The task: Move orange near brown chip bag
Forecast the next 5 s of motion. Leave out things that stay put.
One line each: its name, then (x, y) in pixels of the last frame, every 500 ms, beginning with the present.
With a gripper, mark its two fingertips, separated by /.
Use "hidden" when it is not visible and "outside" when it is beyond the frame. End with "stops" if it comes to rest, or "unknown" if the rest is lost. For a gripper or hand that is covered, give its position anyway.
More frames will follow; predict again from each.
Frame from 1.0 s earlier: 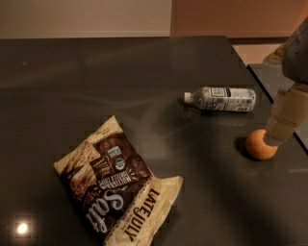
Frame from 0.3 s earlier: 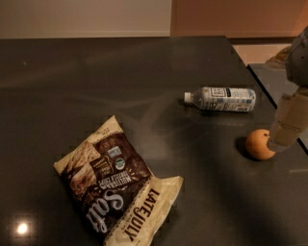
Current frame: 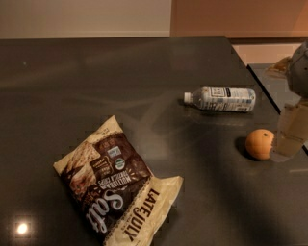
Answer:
orange: (261, 145) (261, 145) (261, 145) (261, 145) (261, 145) (262, 145) (263, 147) (262, 148) (259, 146) (231, 146) (208, 149)
robot gripper: (266, 72)/(277, 159) (258, 85)/(274, 166) (254, 93)/(270, 169) (254, 101)/(270, 174) (255, 106)/(273, 178) (256, 113)/(273, 176) (257, 124)/(268, 167) (256, 131)/(264, 160) (253, 129)/(260, 158) (225, 129)/(234, 160) (200, 132)/(211, 163)

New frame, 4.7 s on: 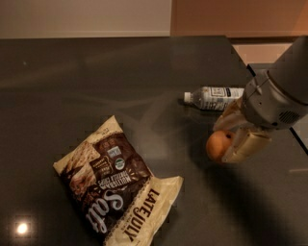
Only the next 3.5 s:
orange: (222, 147) (201, 151) (183, 155) (170, 160) (167, 163) (165, 165) stops
robot gripper: (215, 129)/(225, 160) (192, 134)/(204, 164) (174, 139)/(187, 169) (160, 145)/(175, 174) (156, 148)/(172, 177) (154, 150)/(170, 178) (153, 151)/(168, 179) (149, 131)/(186, 194)

